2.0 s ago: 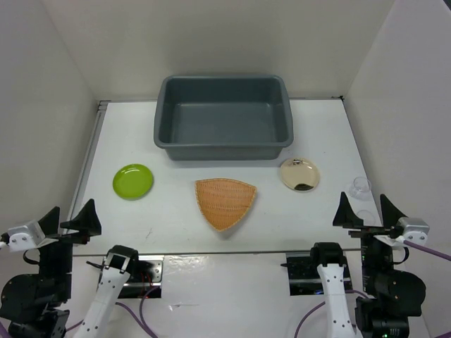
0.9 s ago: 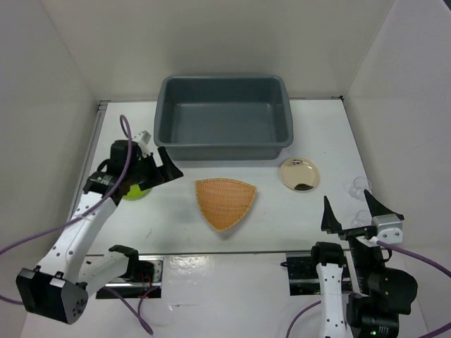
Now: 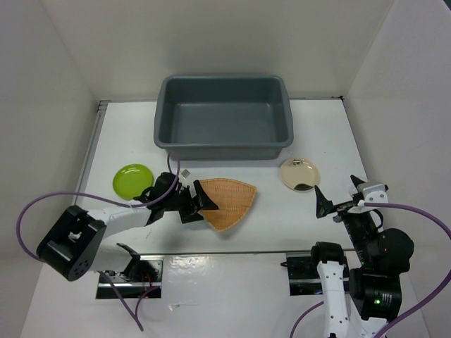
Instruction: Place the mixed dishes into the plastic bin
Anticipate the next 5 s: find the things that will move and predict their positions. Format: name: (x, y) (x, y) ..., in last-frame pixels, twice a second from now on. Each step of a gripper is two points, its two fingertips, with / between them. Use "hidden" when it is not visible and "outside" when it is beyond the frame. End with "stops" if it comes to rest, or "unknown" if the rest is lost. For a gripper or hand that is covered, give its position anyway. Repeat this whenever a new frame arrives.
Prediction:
triangular wicker tray: (225, 202) (226, 201) (230, 194) (248, 99) (251, 110) (245, 108) (245, 117) stops
robot's left gripper: (203, 217)/(217, 207) (216, 215)/(222, 208) (217, 214)/(217, 214) (238, 112)/(239, 111) (240, 122)/(241, 121) (237, 118)/(237, 117) (236, 132)/(240, 126) (227, 123)/(238, 107) (165, 102)/(186, 85) (119, 186)/(129, 163) (137, 205)/(139, 182)
robot's right gripper: (317, 182)/(350, 172) (318, 181)/(352, 172) (320, 183)/(354, 174) (322, 184)/(357, 176) (323, 184)/(359, 177) (324, 183)/(359, 177) (324, 184)/(360, 178) (325, 184)/(361, 178) (326, 188)/(363, 183) stops

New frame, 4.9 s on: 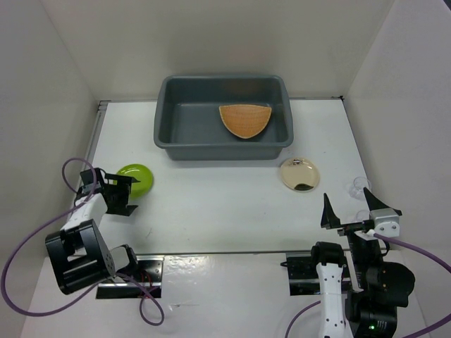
green plate: (133, 181) (141, 172) (141, 166) (121, 127) (179, 86) (237, 101) (245, 121) stops
robot's left gripper: (136, 204)/(138, 181) (141, 192)/(141, 180) (140, 183)/(140, 183) (117, 146)/(117, 146) (174, 88)/(174, 88) (231, 97)/(231, 97) (231, 128)/(231, 128) (226, 125)/(239, 111) (271, 121)/(290, 116) (281, 180)/(304, 180) (290, 169)/(314, 170)

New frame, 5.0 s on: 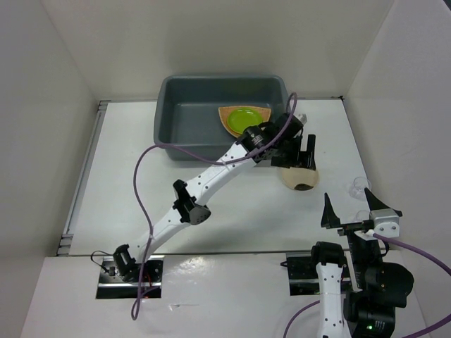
robot's left gripper: (291, 166)/(315, 168) (236, 74)/(271, 73) (185, 112)/(217, 118) (204, 140)/(229, 143) (247, 186)/(261, 180) (264, 200)/(276, 191) (279, 196)/(288, 185) (283, 190)/(294, 178) (290, 188)/(296, 180) (289, 189)/(289, 189) (279, 192)/(279, 192)

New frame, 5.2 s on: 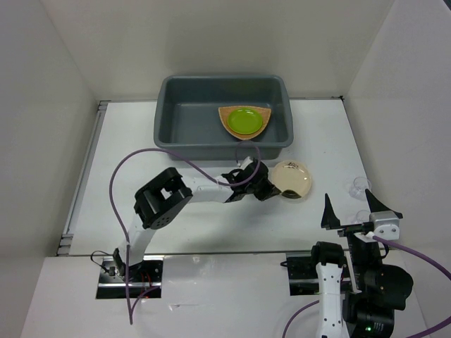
beige patterned plate: (291, 180) (273, 127) (244, 76) (244, 110) (245, 121) (243, 125) stops
robot's left gripper: (279, 191)/(279, 191) (281, 129)/(281, 129) (236, 90)/(236, 90) (233, 120)/(233, 120) (235, 133)/(235, 133) (231, 137)/(243, 120) (221, 91)/(241, 75) (202, 126)/(232, 129) (154, 137)/(183, 139) (154, 149)/(182, 152) (153, 155)/(181, 158)
robot's right gripper: (328, 190)/(366, 185) (328, 190)/(366, 185) (328, 189)/(366, 185) (328, 189)/(366, 185) (329, 189)/(367, 186) (329, 189)/(367, 186) (335, 169)/(371, 169) (340, 180)/(369, 175) (336, 196)/(361, 189) (336, 195)/(360, 188) (342, 180)/(366, 173)

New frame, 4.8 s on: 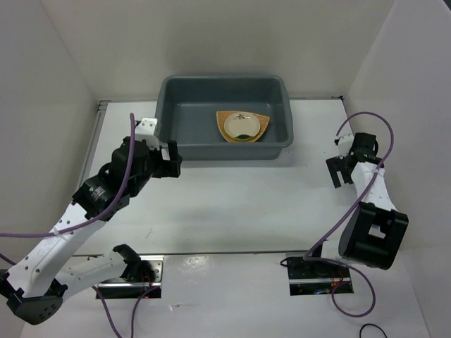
robot's left gripper: (153, 154)/(181, 157) (150, 155)/(178, 158) (147, 160)/(175, 163) (148, 163)/(176, 164) (134, 169)/(163, 168) (136, 170)/(164, 168) (139, 170)/(167, 169) (139, 171)/(167, 170) (141, 174)/(168, 174) (142, 175)/(169, 174) (146, 175)/(172, 176)
robot's right gripper: (339, 184)/(364, 177) (338, 186)/(360, 180) (349, 174)/(349, 174) (312, 96)/(312, 96) (214, 109)/(214, 109) (194, 138)/(195, 137) (204, 146)/(205, 142) (198, 137)/(208, 118) (243, 86)/(266, 70) (332, 178)/(359, 176) (341, 209)/(362, 210)

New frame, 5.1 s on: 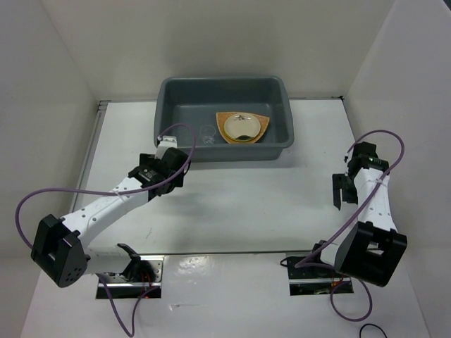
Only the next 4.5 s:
robot's right gripper: (339, 208)/(364, 209) (337, 215)/(364, 214) (338, 221)/(357, 220) (350, 217)/(352, 217) (334, 101)/(336, 101) (230, 100)/(231, 99) (216, 107)/(217, 105) (208, 114)/(209, 113) (207, 118)/(207, 116) (205, 122)/(206, 118)

